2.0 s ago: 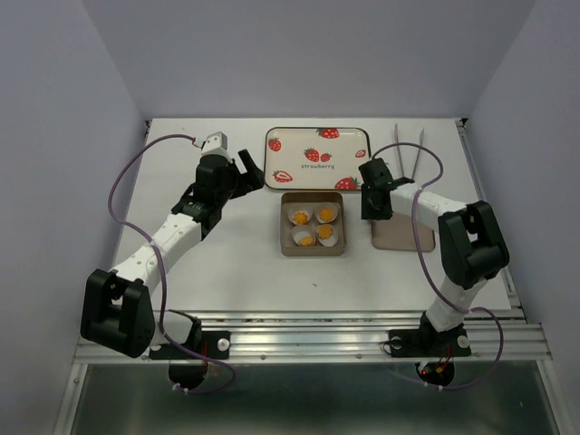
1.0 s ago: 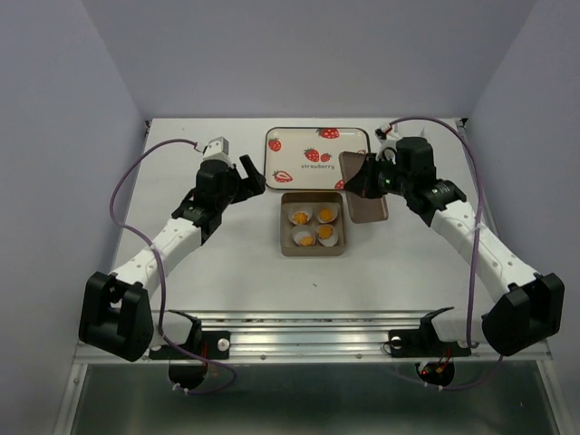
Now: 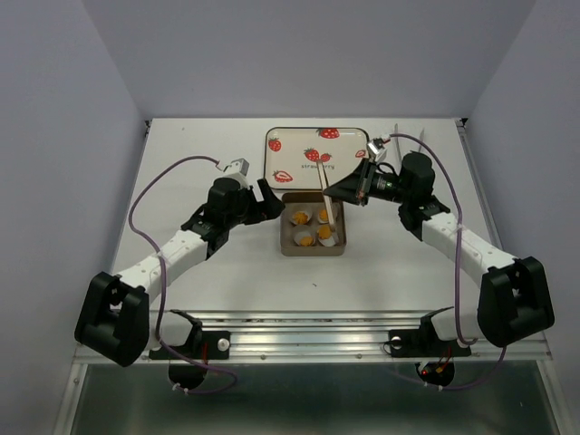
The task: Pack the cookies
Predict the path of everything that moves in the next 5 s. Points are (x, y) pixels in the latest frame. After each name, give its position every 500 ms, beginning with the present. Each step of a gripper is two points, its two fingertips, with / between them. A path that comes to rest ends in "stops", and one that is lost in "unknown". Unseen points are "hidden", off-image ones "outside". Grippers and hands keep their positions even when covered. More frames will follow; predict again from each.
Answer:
brown square tin lid: (327, 195) (334, 193) (336, 200) (339, 205) (345, 204) (346, 206) (349, 209) (348, 212) (345, 214) (335, 216) (328, 218)
robot's left gripper: (258, 208)/(283, 204) (265, 218)/(285, 215) (272, 217)/(288, 214) (273, 218)/(284, 216) (274, 217)/(282, 215) (275, 214)/(282, 213) stops
robot's right gripper: (323, 192)/(323, 192) (331, 189)/(331, 189) (331, 190)/(331, 190) (339, 192)/(339, 192) (351, 188)/(351, 188) (361, 193)/(360, 194) (365, 194)/(365, 198) (368, 201)/(369, 204) (366, 204)/(367, 208) (355, 207)/(358, 211) (347, 210)/(350, 214)

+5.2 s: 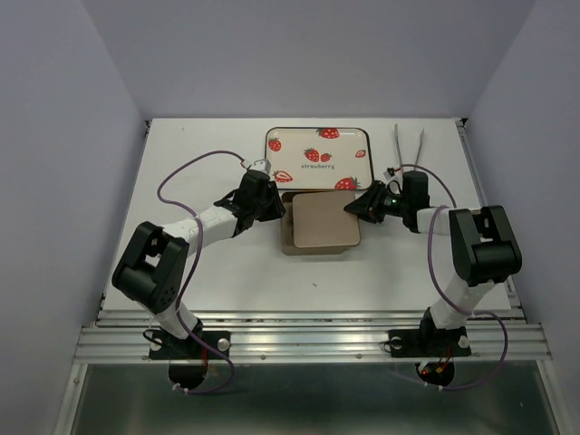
brown square tin lid: (325, 218) (324, 219) (323, 220) (321, 220) (316, 217) (312, 216) (309, 216) stops
robot's right gripper: (345, 208)/(348, 212) (343, 207)/(346, 210) (342, 210)/(347, 214) (340, 209)/(345, 212) (336, 205)/(341, 209) (331, 206)/(338, 211) (326, 206)/(335, 212) (326, 206)/(338, 212) (325, 209)/(339, 214) (326, 205)/(339, 208) (325, 198)/(336, 200)

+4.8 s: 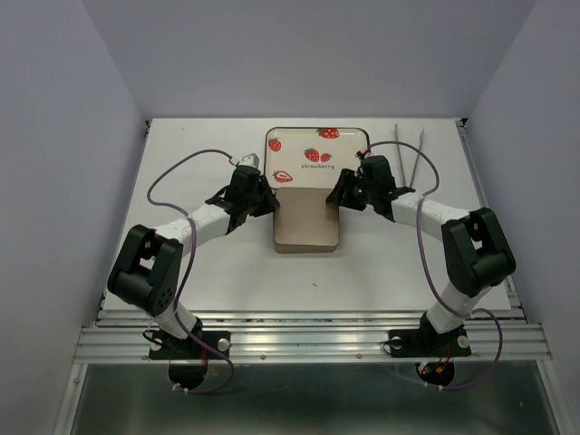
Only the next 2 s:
robot's left gripper: (272, 205)/(278, 203) (270, 206)/(277, 204) (257, 201)/(282, 194) (281, 184)/(287, 183) (285, 190)/(290, 189)
robot's right gripper: (326, 200)/(338, 203) (323, 197)/(334, 200) (326, 193)/(339, 195) (326, 192)/(328, 193) (331, 193)/(332, 193)

